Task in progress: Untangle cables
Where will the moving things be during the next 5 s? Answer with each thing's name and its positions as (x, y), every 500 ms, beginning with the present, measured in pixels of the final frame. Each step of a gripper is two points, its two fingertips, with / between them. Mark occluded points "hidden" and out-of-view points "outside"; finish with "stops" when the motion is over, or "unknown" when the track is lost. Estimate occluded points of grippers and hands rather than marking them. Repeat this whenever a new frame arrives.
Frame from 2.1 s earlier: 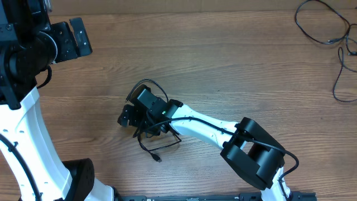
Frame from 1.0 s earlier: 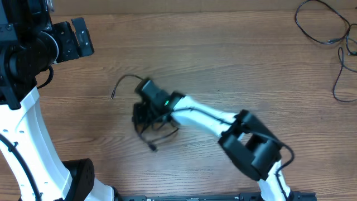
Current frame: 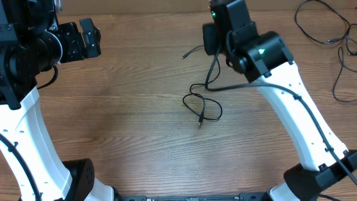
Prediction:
short black USB cable: (204, 89) (204, 89) (193, 98) (190, 104) (187, 111) (187, 111) (186, 112) (185, 114) (182, 117) (156, 104) (171, 91)
robot's left gripper: (61, 42)/(99, 34) (62, 41)/(100, 34) (61, 41)/(100, 35) (61, 41)/(100, 35) (64, 40)/(102, 34) (68, 39)/(104, 33) (66, 40)/(103, 33) (66, 40)/(103, 33) (66, 40)/(103, 33) (64, 39)/(101, 34) (90, 33)/(122, 35)
robot's right gripper: (208, 37)/(226, 35) (211, 98)/(221, 98) (207, 113)/(218, 108) (180, 141)/(189, 132) (177, 143)/(185, 131) (170, 137)/(177, 124) (173, 144)/(180, 132) (169, 152)/(177, 135) (168, 156)/(168, 154) (156, 137)/(156, 137) (189, 51)/(189, 51)

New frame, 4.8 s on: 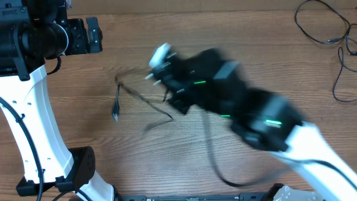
short black USB cable: (140, 95) (207, 86) (241, 80) (244, 79) (246, 78) (255, 76) (258, 76) (262, 72) (256, 66) (218, 43) (197, 14)
robot's left gripper: (64, 39)/(102, 34) (125, 26)/(144, 32) (181, 33)/(192, 39) (169, 31)/(187, 36) (212, 68)/(230, 68) (239, 87)/(251, 87) (236, 90)/(260, 88) (247, 83)/(267, 71) (256, 80)/(256, 80) (240, 15)/(240, 15) outside
robot's right gripper: (157, 76)/(157, 76) (218, 28)/(218, 28) (230, 35)/(242, 28) (212, 61)/(239, 54) (311, 7)/(347, 18) (307, 19)/(340, 30) (305, 23)/(338, 34) (304, 24)/(338, 34) (304, 27)/(336, 36) (288, 31)/(293, 31) (243, 8)/(243, 8)

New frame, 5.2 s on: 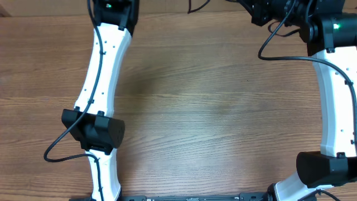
short black USB cable: (204, 3) (157, 17) (158, 21) (159, 24) (144, 24) (124, 22) (110, 21) (116, 19) (122, 17) (123, 21) (122, 28)
robot's right gripper: outside outside outside (182, 3)/(182, 3) (161, 13)/(161, 13) (170, 38)/(170, 38) (172, 17)/(172, 17) outside (126, 6)/(126, 6) (111, 33)/(111, 33) (129, 69)/(129, 69)

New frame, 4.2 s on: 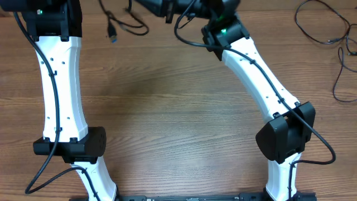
short black USB cable: (124, 17) (122, 24) (121, 31) (121, 35) (128, 29) (134, 23) (130, 33) (143, 31) (147, 45) (158, 56) (208, 40)
robot's left gripper: outside outside outside outside outside outside outside outside outside (162, 2)/(162, 2) outside
robot's right gripper: outside (106, 56)/(106, 56) (144, 58)/(144, 58) (189, 28)/(189, 28) (189, 9)/outside outside (245, 32)/(265, 33) (175, 46)/(183, 24) (150, 57)/(154, 43) (148, 54)/(149, 51) (158, 37)/(158, 36)

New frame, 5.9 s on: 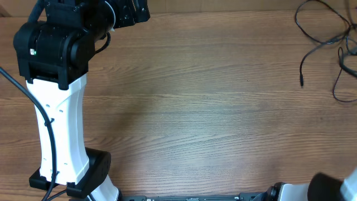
short black USB cable: (336, 44) hidden hidden hidden hidden (338, 124) (337, 114) (336, 111) stops
robot's left gripper: (107, 3)/outside (107, 7)/outside (106, 6)/outside (106, 7)/(145, 1) (111, 8)/(149, 3) (111, 11)/(149, 6) (111, 16)/(150, 12) (116, 13)/(154, 13) (116, 16)/(153, 16) (123, 20)/(159, 20) (124, 20)/(160, 22)
robot's right gripper: outside outside outside outside outside outside outside (322, 31)/outside (268, 88)/(307, 49) (272, 142)/(326, 115) (259, 104)/(293, 92)

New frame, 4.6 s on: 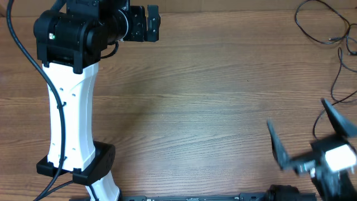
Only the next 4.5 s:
robot's left gripper: (123, 20)/(159, 21) (124, 20)/(160, 22) (124, 22)/(160, 25) (123, 27)/(159, 30) (123, 28)/(159, 30) (122, 30)/(158, 32) (113, 2)/(152, 14) (100, 56)/(139, 65) (86, 101)/(124, 106) (91, 110)/(124, 112)
robot's right gripper: (271, 127)/(322, 103) (258, 104)/(290, 94) (258, 115)/(292, 101) (255, 110)/(285, 102) (255, 117)/(284, 117) stops

